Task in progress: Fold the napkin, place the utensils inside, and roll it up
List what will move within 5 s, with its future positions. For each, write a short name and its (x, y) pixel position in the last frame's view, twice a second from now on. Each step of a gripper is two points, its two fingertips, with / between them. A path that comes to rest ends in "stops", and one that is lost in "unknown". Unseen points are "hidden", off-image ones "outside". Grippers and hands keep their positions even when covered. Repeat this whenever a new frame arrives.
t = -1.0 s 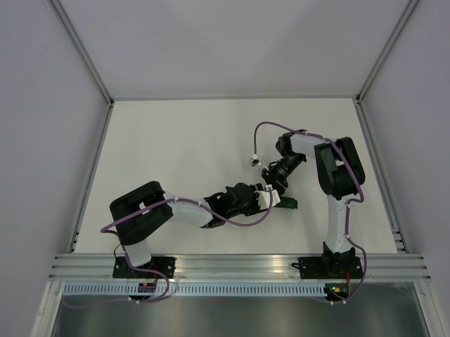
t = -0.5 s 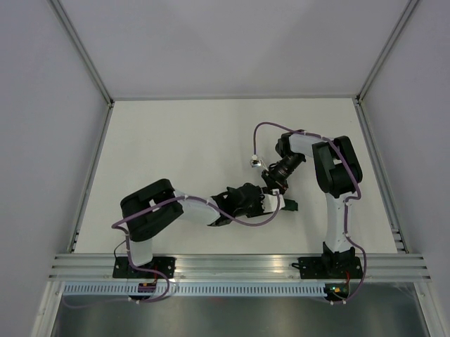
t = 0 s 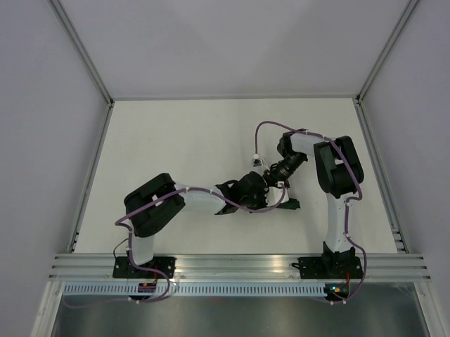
rolled dark green napkin: (265, 201) (267, 200) (265, 198) (263, 197) (264, 199) (260, 199) (259, 197) (256, 180) (244, 167) (240, 166) (237, 167)
robot's left gripper: (265, 199)/(266, 204) (267, 200)/(268, 204) (265, 199)/(266, 201) (265, 198)/(265, 200) (265, 201)/(265, 201) (261, 198)/(263, 201) (250, 169)/(254, 173) (218, 145)/(228, 146) (215, 163)/(225, 160) (222, 160)/(231, 156) (225, 155)/(234, 152)
robot's right gripper: (270, 206)/(270, 202) (272, 199)/(275, 190) (284, 186)/(290, 174) (277, 206)/(281, 186) (267, 209)/(269, 189) (266, 201)/(267, 192) (265, 200)/(266, 193) (259, 185)/(262, 180) (245, 172)/(249, 169) (239, 171)/(244, 169) (235, 174)/(240, 173)

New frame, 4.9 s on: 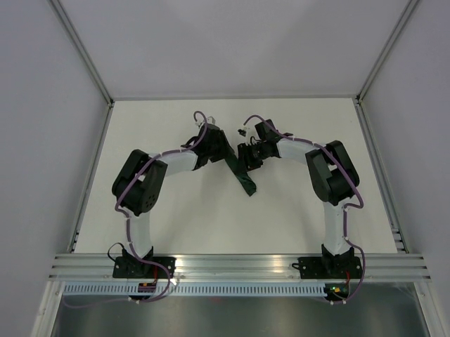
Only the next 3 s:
robot's left gripper: (225, 155)/(233, 152) (227, 155)/(236, 153) (230, 153)/(239, 152) (230, 153)/(239, 152) (227, 150)/(240, 149) (215, 137)/(228, 136) (188, 154)/(202, 154)
robot's right gripper: (236, 173)/(241, 172) (234, 177)/(240, 176) (232, 177)/(240, 177) (233, 177)/(243, 177) (236, 177)/(246, 176) (245, 170)/(256, 167) (283, 149)/(296, 144)

